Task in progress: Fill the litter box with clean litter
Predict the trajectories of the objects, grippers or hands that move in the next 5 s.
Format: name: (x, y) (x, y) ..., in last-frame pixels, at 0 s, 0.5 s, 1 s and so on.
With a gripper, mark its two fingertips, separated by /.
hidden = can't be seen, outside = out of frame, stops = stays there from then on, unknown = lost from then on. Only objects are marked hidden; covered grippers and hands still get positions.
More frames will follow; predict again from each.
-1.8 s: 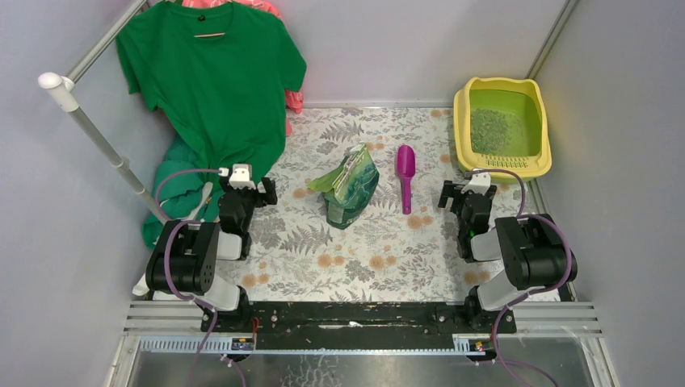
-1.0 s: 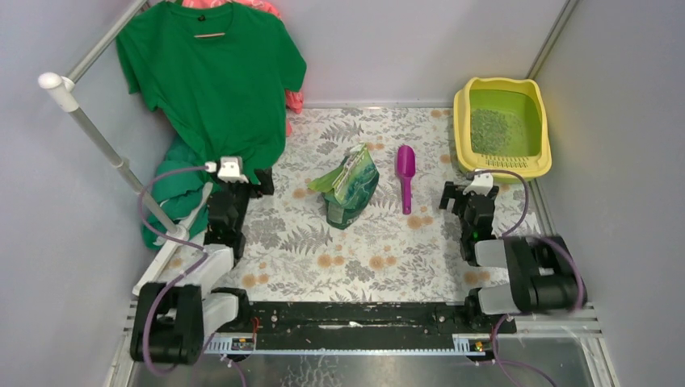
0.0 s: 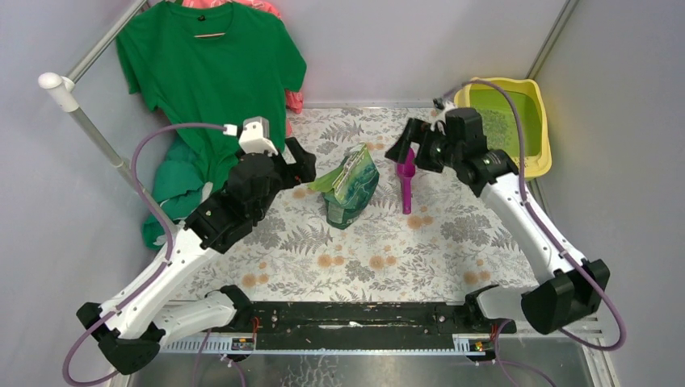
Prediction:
long thin bag clip: (348, 170) (348, 170) (348, 170) (350, 177) (359, 157) (373, 177) (385, 206) stops
robot's left gripper: (281, 161)/(313, 154) (287, 175)/(306, 169) (298, 176)/(305, 173) (319, 180)/(325, 179) (322, 180)/(327, 179) (312, 170)/(333, 164) (306, 175)/(325, 167) (307, 176)/(324, 168) (299, 191)/(316, 182) stops
robot's right gripper: (387, 155)/(412, 161) (351, 149)/(378, 158) (344, 156)/(370, 165) (350, 164)/(358, 166) (363, 155)/(363, 155) (404, 191)/(404, 191) (379, 198)/(395, 195) (398, 153)/(427, 152) (473, 129)/(473, 129) (485, 125)/(497, 133) (479, 143)/(486, 148)

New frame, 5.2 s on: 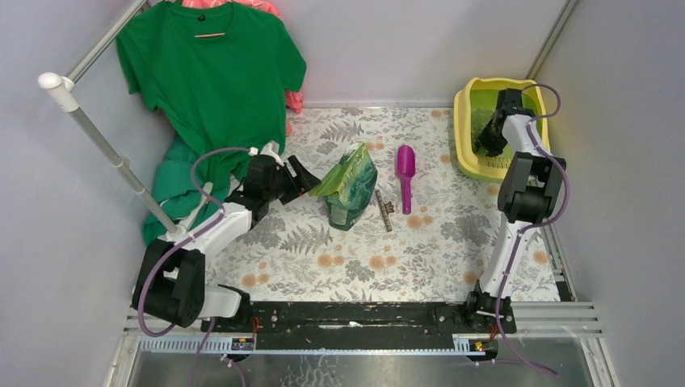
yellow and green litter box: (502, 129) (502, 142) (502, 154) (502, 167) (502, 172) (503, 176) (503, 178) (503, 175) (502, 169) stops
robot's left gripper: (303, 188)/(319, 179) (304, 188)/(319, 178) (304, 190)/(319, 180) (305, 191)/(320, 181) (312, 197)/(327, 189) (316, 198)/(333, 190) (313, 180)/(330, 173) (309, 179)/(326, 171) (310, 179)/(327, 170) (306, 173)/(323, 165) (302, 166)/(321, 157)
robot's right gripper: (479, 150)/(487, 155) (479, 164)/(487, 169) (482, 172)/(490, 177) (482, 191)/(490, 196) (484, 206)/(492, 211) (482, 190)/(496, 199) (486, 152)/(493, 156) (486, 135)/(493, 139) (482, 127)/(492, 134) (477, 134)/(497, 148) (478, 122)/(501, 140)

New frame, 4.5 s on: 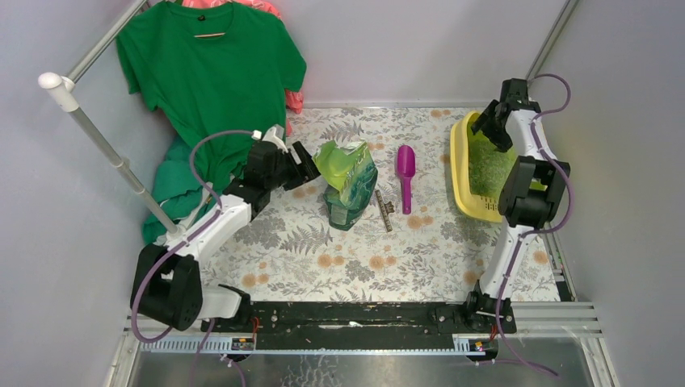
green litter bag: (348, 184) (349, 184) (350, 184) (350, 184) (349, 183) (346, 192) (341, 203) (342, 205) (356, 205) (370, 204) (370, 206)
robot's left gripper: (307, 174)/(324, 166) (301, 165)/(320, 156) (317, 174)/(338, 167) (313, 172)/(336, 163) (333, 163)/(333, 163) (337, 177)/(337, 177) (340, 185)/(340, 185) (338, 187)/(338, 187) (301, 155)/(317, 149) (297, 163)/(317, 154) (312, 170)/(329, 161)
robot's right gripper: (476, 134)/(495, 148) (481, 121)/(504, 138) (425, 153)/(449, 163) (422, 161)/(445, 170) (414, 172)/(437, 178) (370, 200)/(387, 195) (337, 219)/(358, 206) (321, 218)/(347, 206) (369, 213)/(369, 213) (398, 201)/(401, 199) (370, 200)/(391, 185)

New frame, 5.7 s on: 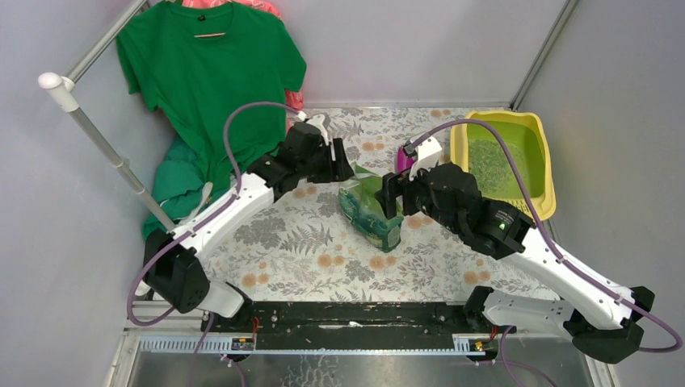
green litter bag: (370, 206) (370, 206) (368, 207) (364, 213) (362, 214) (363, 210) (382, 210) (406, 211) (435, 220) (459, 230) (464, 234)
magenta scoop: (406, 176) (406, 176) (406, 176) (406, 176) (406, 176) (406, 176) (406, 176) (406, 176) (412, 176) (420, 178) (430, 177)
robot's left gripper: (332, 173)/(351, 171) (343, 169)/(348, 169) (339, 170)/(339, 170) (334, 189)/(334, 189) (340, 188)/(340, 188) (330, 174)/(331, 174) (332, 177)/(333, 176) (342, 175)/(348, 174) (371, 174)/(377, 173) (407, 183)/(415, 182) (413, 175)/(426, 174)
robot's right gripper: (376, 193)/(404, 179) (379, 199)/(407, 186) (382, 205)/(411, 191) (371, 217)/(397, 197) (373, 210)/(401, 193) (387, 195)/(387, 195) (416, 190)/(416, 190) (434, 195)/(434, 195) (463, 210)/(463, 210) (489, 216)/(489, 216) (491, 217)/(491, 217)

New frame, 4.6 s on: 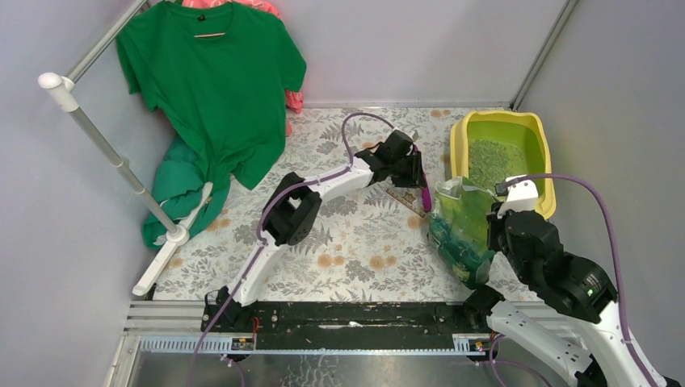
green litter bag: (462, 232) (464, 234) (465, 235) (466, 236) (467, 236) (467, 237) (465, 237) (452, 235) (433, 232) (392, 221) (352, 211)
long thin bag clip: (405, 200) (403, 200) (402, 200) (405, 202) (404, 203) (390, 202) (383, 202) (379, 205) (377, 207) hidden hidden
robot's left gripper: (411, 180)/(419, 180) (412, 177)/(426, 176) (410, 180)/(421, 179) (423, 180)/(442, 178) (422, 188)/(436, 187) (405, 190)/(405, 190) (415, 170)/(437, 165) (408, 186)/(429, 180) (349, 189)/(369, 182) (326, 201)/(348, 193) (305, 205)/(328, 196)
robot's right gripper: (490, 216)/(490, 216) (491, 218)/(491, 218) (493, 221)/(493, 221) (493, 222)/(493, 222) (495, 225)/(495, 225) (494, 226)/(494, 226) (493, 226)/(493, 226) (481, 225)/(481, 225) (435, 200)/(435, 200) (381, 188)/(381, 188) (320, 189)/(320, 189)

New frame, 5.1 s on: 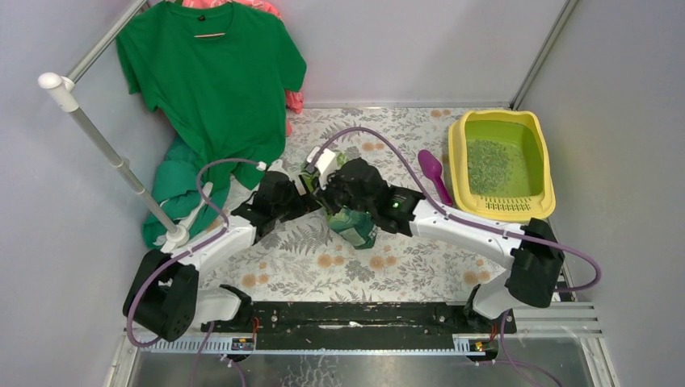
green litter bag: (348, 208) (334, 211) (326, 211) (327, 205) stops
magenta scoop: (435, 176) (435, 176) (435, 176) (435, 176) (435, 177) (435, 177) hidden hidden hidden (417, 182) (411, 171)
robot's left gripper: (301, 207)/(324, 198) (291, 204)/(314, 192) (289, 204)/(311, 192) (287, 202)/(310, 190) (285, 201)/(308, 189) (285, 201)/(308, 190) (285, 202)/(309, 191) (285, 200)/(308, 189) (285, 200)/(308, 190) (284, 202)/(307, 191) (277, 205)/(300, 194)
robot's right gripper: (312, 193)/(312, 193) (309, 188)/(309, 188) (296, 181)/(316, 161) (398, 143)/(435, 137) (414, 170)/(438, 168) (419, 168)/(443, 168) (412, 170)/(433, 171) (400, 209)/(418, 209) (410, 177)/(431, 177) (404, 196)/(423, 197) (403, 202)/(407, 202)

